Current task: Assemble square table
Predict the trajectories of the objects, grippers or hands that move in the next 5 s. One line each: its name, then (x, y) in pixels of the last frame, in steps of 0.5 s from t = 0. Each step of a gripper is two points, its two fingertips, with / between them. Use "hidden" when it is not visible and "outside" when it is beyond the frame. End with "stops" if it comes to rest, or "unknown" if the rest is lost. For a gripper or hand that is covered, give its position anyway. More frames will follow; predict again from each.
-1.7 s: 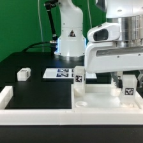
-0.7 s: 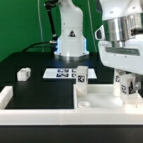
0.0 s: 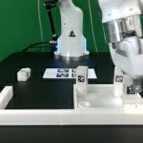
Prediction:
gripper: (130, 85)/(136, 91) (126, 84)/outside (123, 86)/outside (127, 86)/(139, 88) (131, 87)/(137, 89) (127, 86)/outside (120, 87)/outside (123, 88)/outside (126, 87)/(139, 88) (127, 87)/(134, 90) (122, 87)/(141, 90)

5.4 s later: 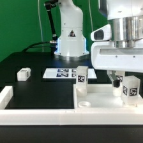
gripper: (119, 87)/outside (119, 88)/outside (124, 88)/(137, 89) (127, 87)/(132, 90) (124, 86)/(135, 91) (119, 87)/outside (119, 88)/outside (126, 88)/(138, 89) (128, 87)/(135, 90) (124, 86)/(142, 89) (116, 89)/outside

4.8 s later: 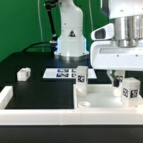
gripper: (119, 87)/outside (117, 90)/outside (124, 89)/(136, 89) (128, 87)/(136, 90) (132, 88)/(136, 93) (124, 87)/outside (119, 89)/outside (124, 90)/(140, 90) (125, 89)/(137, 91) (126, 88)/(132, 92) (130, 88)/(131, 93)

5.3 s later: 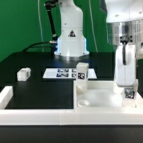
gripper: (130, 88)/(129, 92) (124, 81)/(124, 90) (107, 65)/(107, 71) (101, 68)/(102, 74) (60, 60)/(68, 63) (53, 61)/(68, 63) (25, 66)/(45, 66) (15, 68)/(36, 67) (8, 72)/(27, 71) (8, 74)/(27, 73) (8, 74)/(26, 74)

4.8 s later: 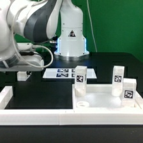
white table leg: (24, 74) (24, 74) (25, 74) (25, 74) (26, 67) (23, 64) (36, 60) (52, 52) (55, 54) (75, 61) (76, 64)
gripper: (8, 74)/(26, 74) (15, 74)/(32, 74) (18, 74)/(30, 74) (20, 74)/(28, 74) (21, 69)/(29, 69) (18, 62)/(26, 62) (34, 57)/(44, 58) (46, 48)/(56, 47) (49, 49)/(59, 50) (75, 55)/(86, 55) (71, 57)/(82, 58)

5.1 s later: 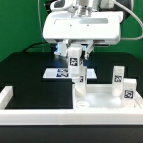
white table leg: (75, 64) (78, 75) (83, 80) (84, 85) (84, 89) (84, 91) stops
gripper: (71, 57)/(82, 58) (72, 69)/(83, 70) (80, 73)/(92, 74) (80, 78)/(91, 79) (81, 82)/(93, 83) (76, 83)/(96, 86) (73, 83)/(99, 87) (71, 77)/(97, 79) (65, 77)/(91, 79) (68, 81)/(93, 84) (76, 84)/(90, 86)

